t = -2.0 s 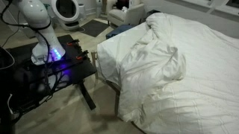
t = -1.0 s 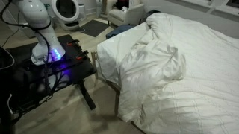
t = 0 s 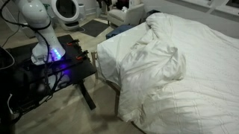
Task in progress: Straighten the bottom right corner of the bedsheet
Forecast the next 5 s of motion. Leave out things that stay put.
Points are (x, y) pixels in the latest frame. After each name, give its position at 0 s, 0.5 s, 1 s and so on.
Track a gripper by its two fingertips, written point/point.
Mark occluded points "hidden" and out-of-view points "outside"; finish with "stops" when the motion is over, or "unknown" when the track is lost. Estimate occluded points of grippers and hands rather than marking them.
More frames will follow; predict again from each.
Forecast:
gripper: (109, 11)/(102, 8) (115, 20)/(107, 17) (119, 27)/(112, 24) (122, 33)/(114, 31) (121, 40)/(112, 37) (121, 43)/(112, 42) (121, 45)/(113, 45) (120, 47)/(112, 47) (117, 49)/(109, 49) (115, 50)/(108, 49) (114, 51)/(107, 50)

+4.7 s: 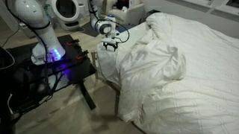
gripper: (115, 51)/(107, 49) (114, 51)/(107, 50) (113, 52)/(107, 51) (111, 52)/(110, 52) (109, 51)/(109, 51) (107, 48)/(107, 48) (102, 49)/(101, 49) (97, 49)/(91, 46) (111, 45)/(103, 42) (117, 47)/(109, 45) (119, 51)/(111, 50)

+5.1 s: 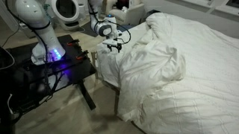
gripper: (119, 52)/(112, 51) (117, 54)/(113, 53) (118, 55)/(112, 54) (115, 55)/(114, 55) (111, 55)/(111, 55) (104, 53)/(104, 53) (106, 54)/(102, 52) (110, 48)/(102, 45) (110, 48)/(103, 46) (111, 49)/(104, 47) (109, 51)/(103, 49)

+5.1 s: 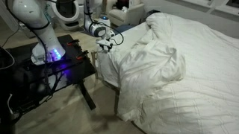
gripper: (109, 51)/(104, 50) (107, 51)/(106, 50) (105, 51)/(105, 51) (103, 50)/(103, 50) (96, 53)/(94, 51) (101, 52)/(95, 48) (102, 44)/(95, 41) (105, 40)/(97, 38) (103, 41)/(96, 40) (101, 44)/(93, 43) (101, 45)/(94, 45)

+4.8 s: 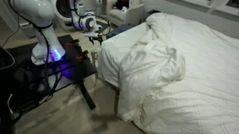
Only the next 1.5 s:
gripper: (101, 45)/(94, 44) (102, 46)/(97, 46) (101, 46)/(100, 46) (100, 46)/(100, 46)

